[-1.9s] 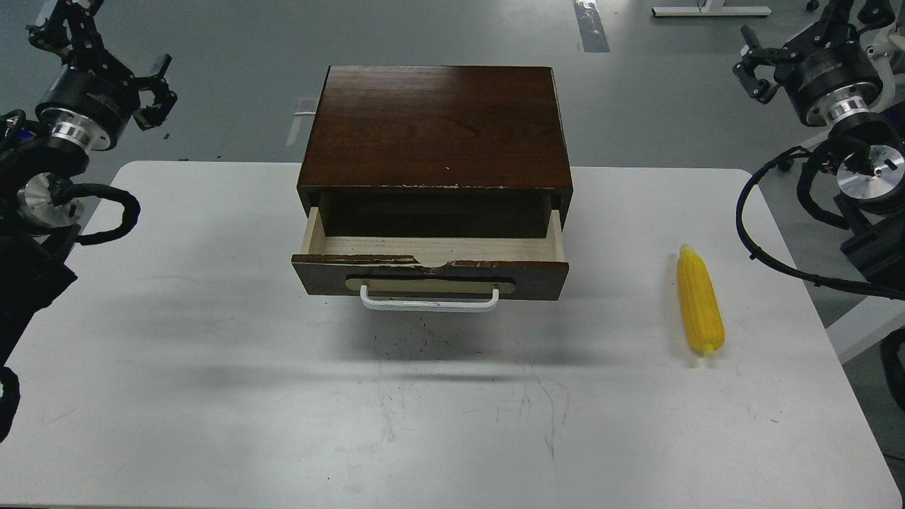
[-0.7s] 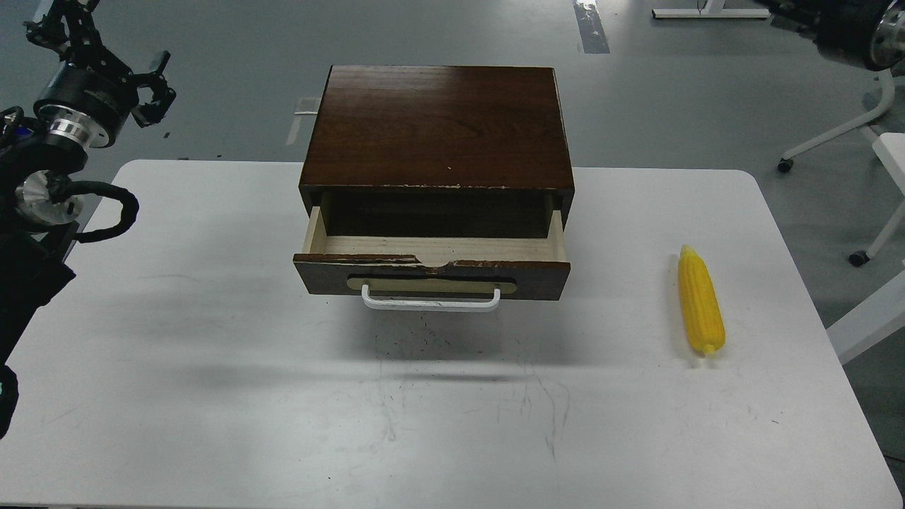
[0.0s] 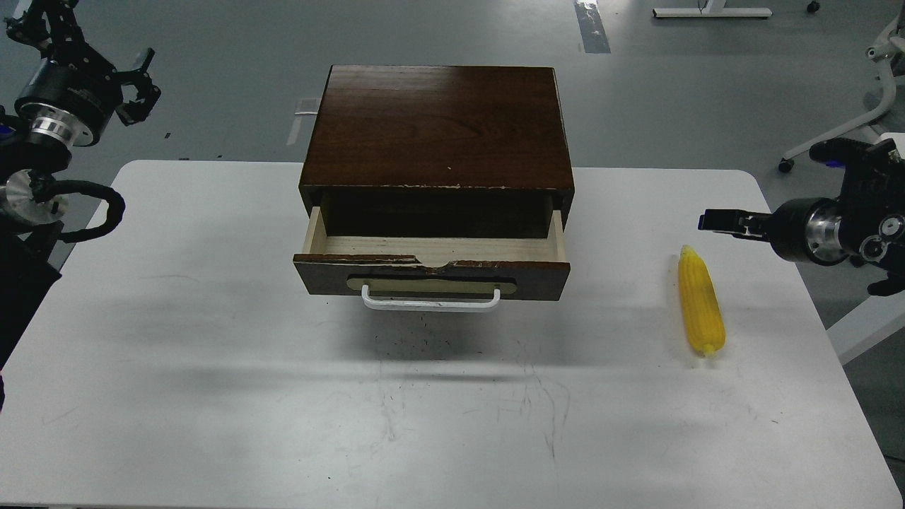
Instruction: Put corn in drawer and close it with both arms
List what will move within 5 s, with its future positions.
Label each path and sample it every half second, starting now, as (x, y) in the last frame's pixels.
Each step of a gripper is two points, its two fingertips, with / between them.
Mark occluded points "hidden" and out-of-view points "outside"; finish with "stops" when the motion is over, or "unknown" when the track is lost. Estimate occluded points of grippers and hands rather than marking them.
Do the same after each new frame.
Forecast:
yellow corn cob: (700, 301) (700, 301) (607, 213) (514, 124) (421, 95) (398, 202) (409, 219) (406, 236) (404, 243) stops
robot's left gripper: outside/(137, 40) outside/(123, 44) outside/(111, 43) outside/(96, 41) outside/(78, 31) outside/(44, 23) outside/(31, 21) outside/(29, 21) outside/(12, 17) outside (397, 156)/(380, 161)
robot's right gripper: (704, 218)/(755, 229) (678, 287)/(710, 294) (688, 266)/(688, 266) outside (427, 108)/(427, 108) (411, 211)/(411, 210) (426, 241)/(427, 206) (410, 239)/(418, 193) (347, 56)/(398, 13) outside outside

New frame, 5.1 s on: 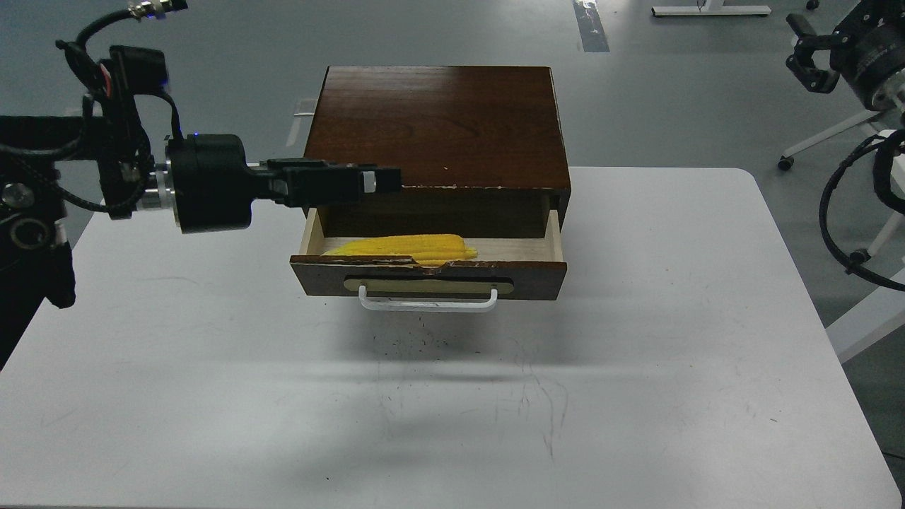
yellow corn cob: (403, 250) (403, 250) (403, 250) (403, 249) (405, 237) (406, 226) (408, 219) (410, 214) hidden hidden hidden
wooden drawer with white handle: (431, 255) (431, 255) (431, 255) (431, 253) (432, 245) (433, 236) (433, 230) (434, 225) (436, 213) stops
robot's left gripper: (401, 185)/(383, 182) (400, 308)/(400, 308) (409, 326)/(409, 326) (403, 321)/(403, 321) (387, 302)/(387, 302) (381, 277)/(381, 277) (381, 274)/(381, 274) (385, 260)/(385, 260) (394, 246)/(394, 246) (390, 232)/(390, 232) (392, 230)/(392, 230)
robot's right gripper: outside/(799, 17) outside/(784, 33) outside/(783, 59) (859, 18)/(791, 74) (864, 14)/(795, 71) (870, 14)/(800, 70) (870, 12)/(799, 69) (887, 1)/(812, 59) outside/(819, 55) stops

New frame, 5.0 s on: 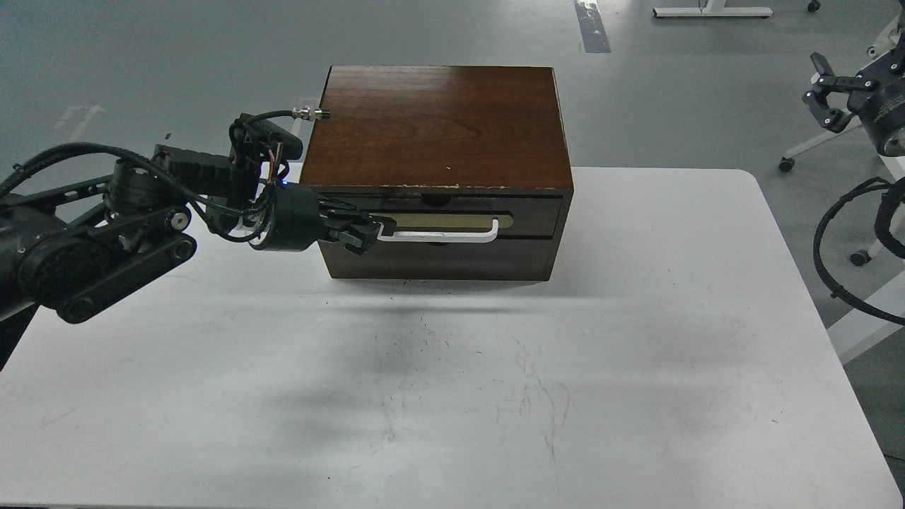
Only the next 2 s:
robot's left gripper: (394, 229)/(394, 229) (388, 67)/(369, 101) outside/(171, 15) (29, 29)/(104, 78) (106, 44)/(173, 89)
robot's right gripper: outside/(823, 50) outside/(830, 41) outside outside/(843, 71) (829, 61)/(754, 93)

